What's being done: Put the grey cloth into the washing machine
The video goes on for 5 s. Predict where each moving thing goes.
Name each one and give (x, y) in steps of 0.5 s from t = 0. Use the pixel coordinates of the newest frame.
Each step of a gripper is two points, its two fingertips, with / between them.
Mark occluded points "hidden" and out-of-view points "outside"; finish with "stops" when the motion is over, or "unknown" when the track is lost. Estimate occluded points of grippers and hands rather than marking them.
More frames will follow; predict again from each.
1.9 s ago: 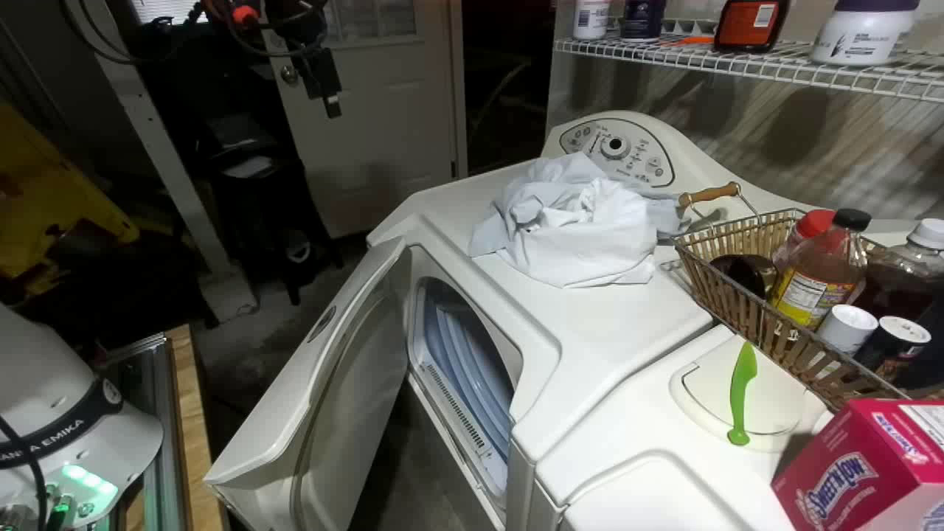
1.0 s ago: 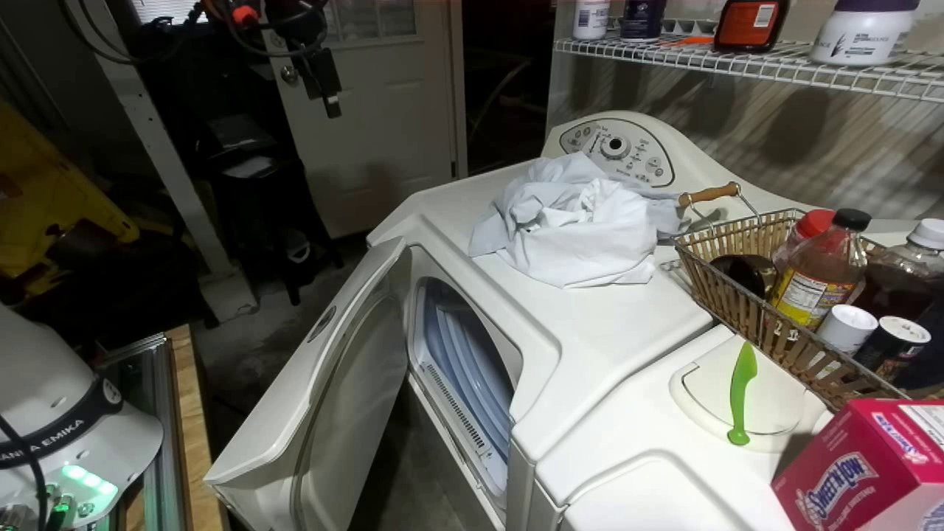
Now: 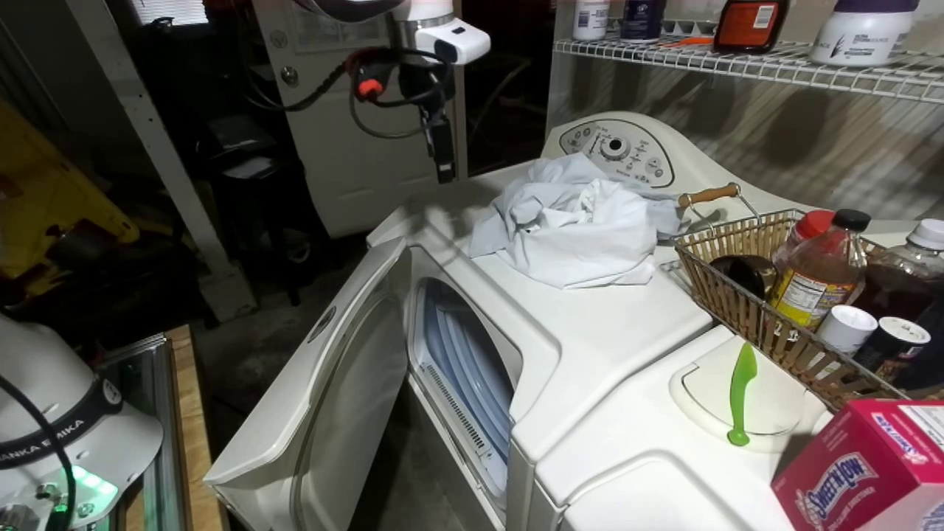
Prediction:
grey cloth: (563, 202) (563, 202) (563, 202) (563, 200) (565, 183) (559, 149) (548, 107) (515, 78) (502, 97) (516, 138) (521, 185)
gripper: (447, 181)/(438, 158) (511, 198)/(501, 174) (534, 206)/(529, 185) (538, 199)/(536, 191) (547, 157)/(547, 156) (582, 32)/(582, 31) outside outside outside (561, 43)/(561, 43) (545, 144)/(545, 143)

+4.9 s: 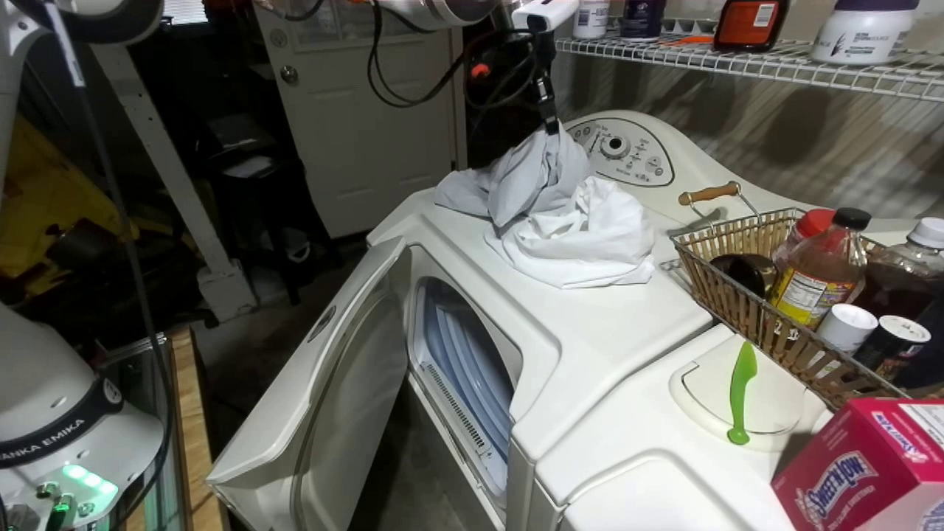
gripper: (556, 131)/(556, 130) (519, 156)/(517, 150) (513, 165)/(506, 153) (539, 180)/(532, 168) (537, 211)/(531, 194) (517, 199)/(512, 176) (505, 164)/(495, 142) (480, 175)/(466, 161) (485, 175)/(469, 171) (472, 143)/(452, 152) (467, 144)/(445, 156)

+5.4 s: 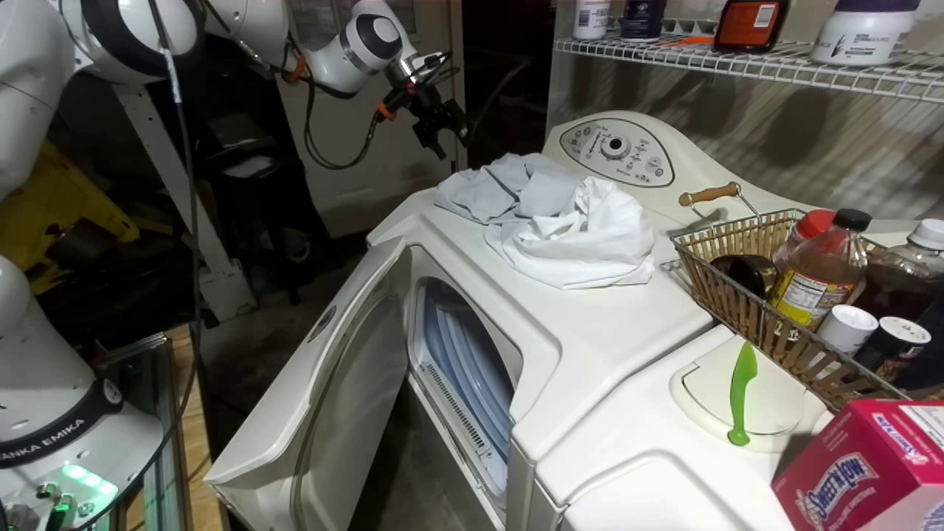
grey cloth: (509, 190) (509, 190) (509, 190) (511, 190) (518, 190) (532, 190) (543, 189) (535, 179) (521, 165) (507, 151) (476, 144)
gripper: (468, 145)/(446, 157) (458, 165)/(439, 176) (461, 170)/(446, 186) (476, 173)/(462, 193) (502, 163)/(489, 186) (529, 165)/(513, 188) (548, 175)/(531, 191) (531, 176)/(523, 181) (512, 162)/(510, 162) (494, 119)/(492, 119) (467, 96)/(465, 96)

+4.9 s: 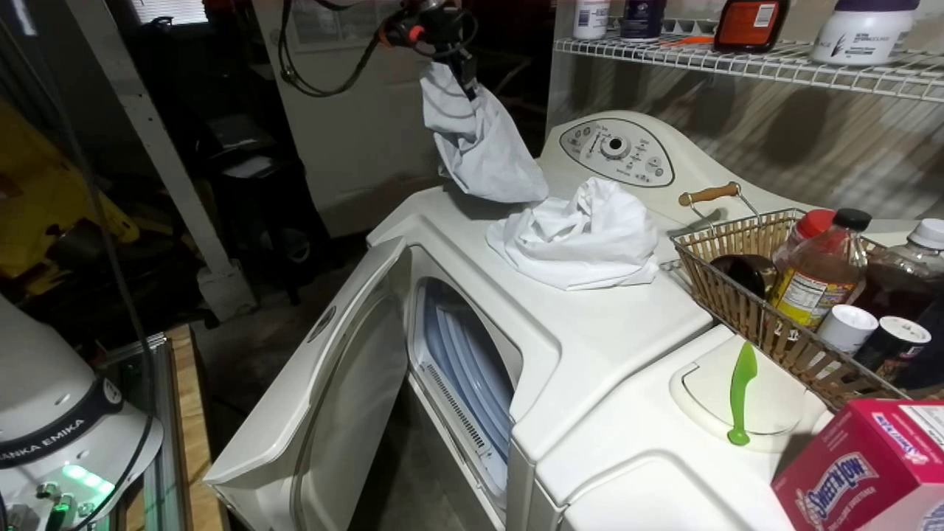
grey cloth: (479, 142) (454, 159) (450, 170) (422, 230) (387, 315) (374, 342) (404, 367) (436, 391) (433, 398) (438, 400) (460, 407)
gripper: (472, 99)/(470, 98) (447, 111)/(447, 110) (446, 115)/(445, 115) (420, 177)/(419, 177) (380, 284)/(380, 283) (370, 310)/(371, 309) (402, 325)/(403, 323) (437, 356)/(437, 353) (431, 363)/(432, 360) (433, 363)/(434, 360) (459, 369)/(460, 366)

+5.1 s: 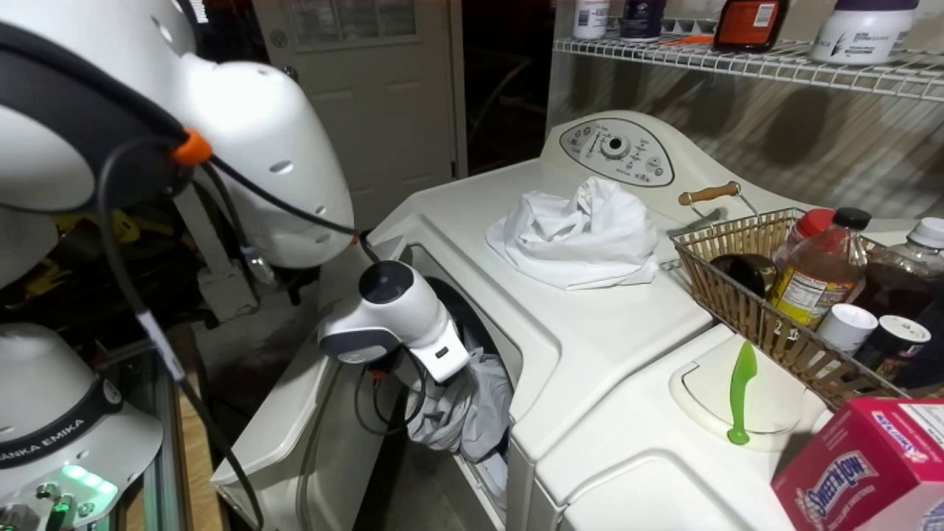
grey cloth: (463, 409) (468, 409) (476, 411) (487, 416) (496, 424) (507, 416) (514, 412) (520, 408) hidden hidden hidden
gripper: (461, 370)/(462, 367) (470, 362)/(471, 359) (484, 357)/(484, 354) (516, 370)/(517, 368) (521, 369)/(522, 366) (527, 357)/(529, 355) (528, 357)/(529, 355) (530, 352)/(532, 350) (534, 344)/(535, 342) (538, 331)/(539, 329) (537, 325)/(538, 322)

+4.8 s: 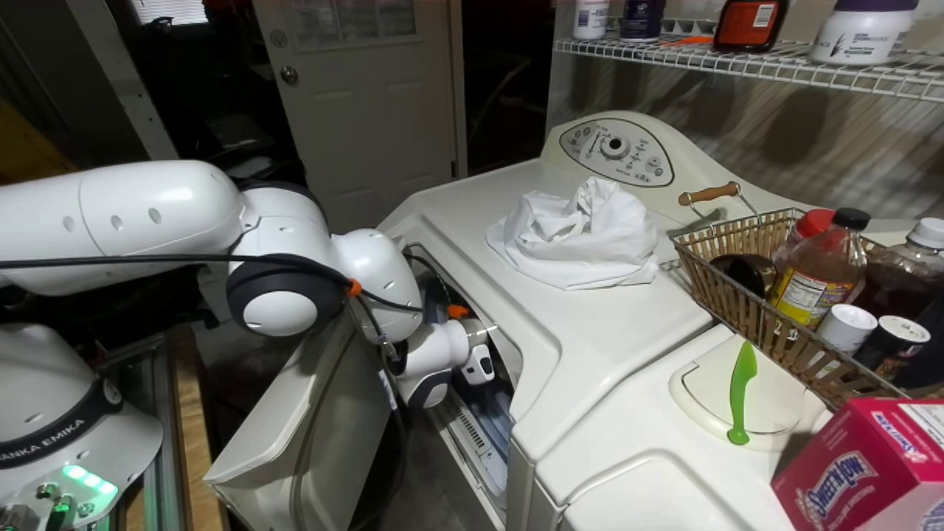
gripper: (536, 324)/(537, 322) (540, 330)/(542, 322) (535, 342)/(540, 315) (521, 373)/(531, 338) (523, 403)/(533, 366) (522, 404)/(528, 365) (511, 398)/(513, 357) (484, 400)/(485, 359) (492, 410)/(489, 367) (499, 414)/(489, 369) (510, 382)/(493, 339)

